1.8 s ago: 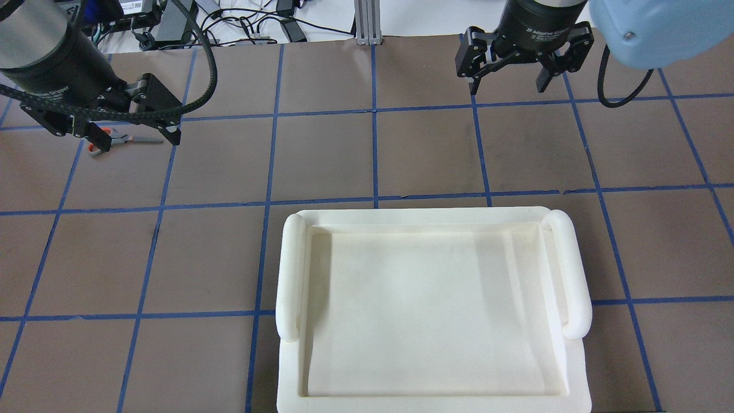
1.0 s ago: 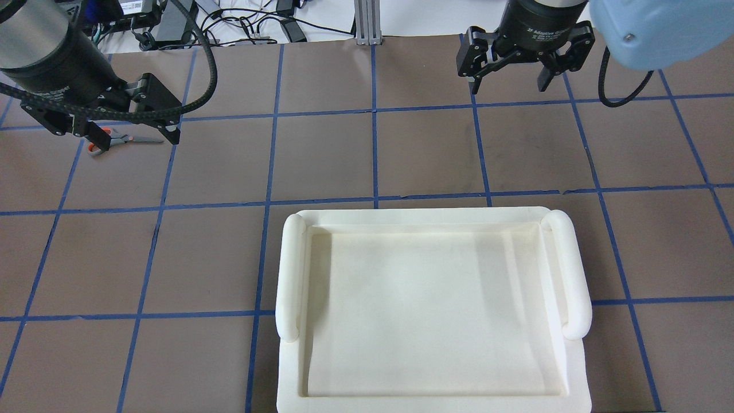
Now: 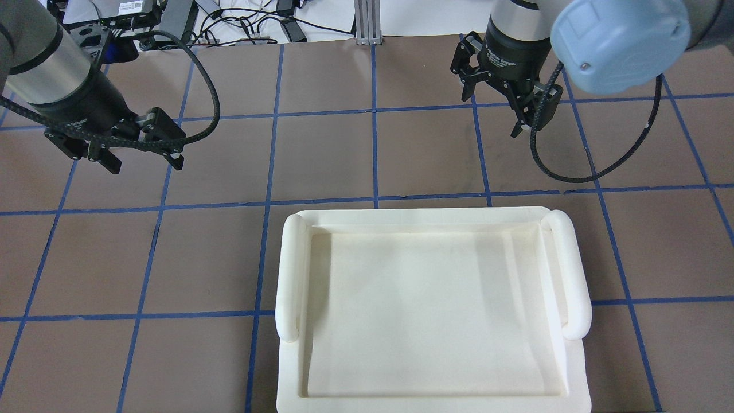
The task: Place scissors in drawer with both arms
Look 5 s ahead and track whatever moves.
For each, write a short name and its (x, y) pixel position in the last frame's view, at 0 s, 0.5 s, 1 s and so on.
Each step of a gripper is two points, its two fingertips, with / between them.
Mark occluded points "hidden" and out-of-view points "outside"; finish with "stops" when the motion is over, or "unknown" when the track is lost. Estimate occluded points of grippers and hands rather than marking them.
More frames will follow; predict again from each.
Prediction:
robot's left gripper: (123, 169)/(181, 165) (144, 193)/(192, 191) (144, 178)/(184, 183) (124, 151)/(145, 175) (129, 130)/(131, 161) (136, 121)/(128, 152) (134, 130)/(124, 159) (123, 134)/(114, 162) (122, 136)/(115, 163) (124, 138)/(118, 163) (125, 141)/(122, 157)
robot's right gripper: (469, 99)/(515, 132) (441, 121)/(468, 160) (405, 156)/(419, 193) (399, 173)/(410, 209) (398, 187)/(407, 222) (400, 196)/(409, 229) (400, 199)/(409, 232) (400, 202)/(409, 234) (399, 204)/(408, 235) (398, 201)/(409, 232) (394, 185)/(411, 215)

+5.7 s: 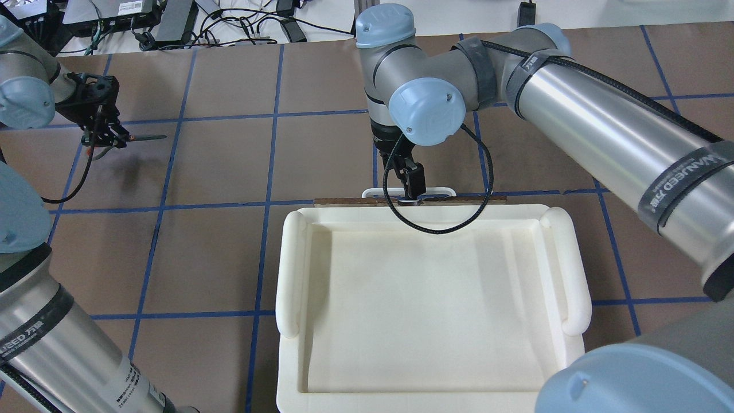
orange-handled scissors: (118, 140) (133, 133) (158, 140) (190, 156) (226, 170) (238, 163) (238, 156) (242, 156) stops
wooden drawer with white handle: (412, 250) (409, 238) (408, 230) (409, 223) (409, 218) (411, 212) (412, 206) (411, 201) stops
robot's left gripper: (126, 136)/(124, 146) (134, 126)/(137, 136) (161, 128)/(171, 135) (195, 146)/(206, 156) (239, 164)/(244, 178) (247, 156)/(246, 172) (248, 149)/(246, 165) (251, 149)/(250, 164) (254, 150)/(252, 166) stops
robot's right gripper: (392, 170)/(412, 199) (388, 160)/(407, 189) (389, 154)/(408, 182) (390, 148)/(410, 175) (388, 143)/(409, 170) (389, 140)/(410, 167) (389, 133)/(411, 160) (388, 129)/(409, 155) (389, 125)/(411, 151) (388, 122)/(410, 148) (389, 114)/(413, 141)

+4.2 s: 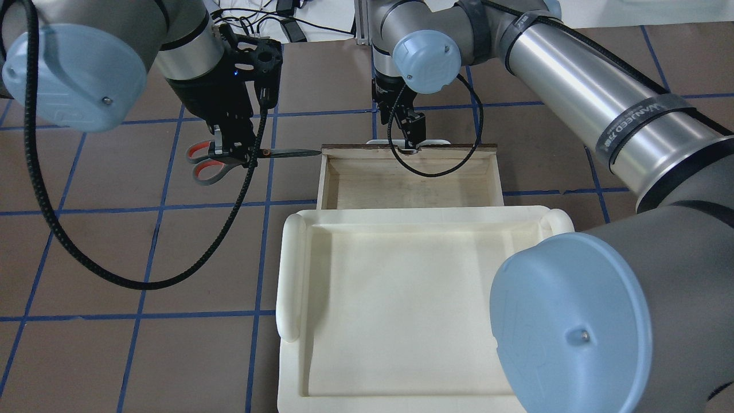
orange-handled scissors: (245, 157) (247, 156) (253, 155) (283, 155) (358, 166) (397, 190) (405, 206) (405, 211) stops
robot's left gripper: (254, 150)/(253, 166) (256, 147)/(255, 163) (258, 147)/(257, 162) (288, 146)/(287, 160) (365, 157)/(365, 171) (407, 185)/(408, 198) (411, 203)/(411, 216) (408, 204)/(409, 223) (407, 190)/(409, 230) (403, 159)/(407, 201) (348, 105)/(371, 149)
robot's right gripper: (389, 123)/(411, 149) (389, 121)/(411, 148) (391, 105)/(418, 133) (431, 71)/(476, 91) (477, 66)/(532, 74) (481, 71)/(538, 73) (485, 61)/(542, 60) (483, 64)/(539, 63) (484, 75)/(541, 74) (485, 90)/(543, 88) (486, 91)/(544, 89)

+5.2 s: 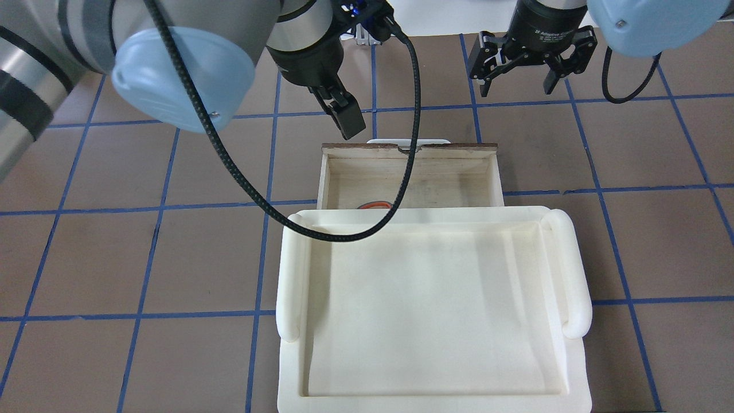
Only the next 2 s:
robot's left gripper: (315, 91)/(348, 133) (220, 84)/(277, 100) (163, 113)/(227, 114) (136, 129)/(202, 125) (135, 128)/(201, 122)

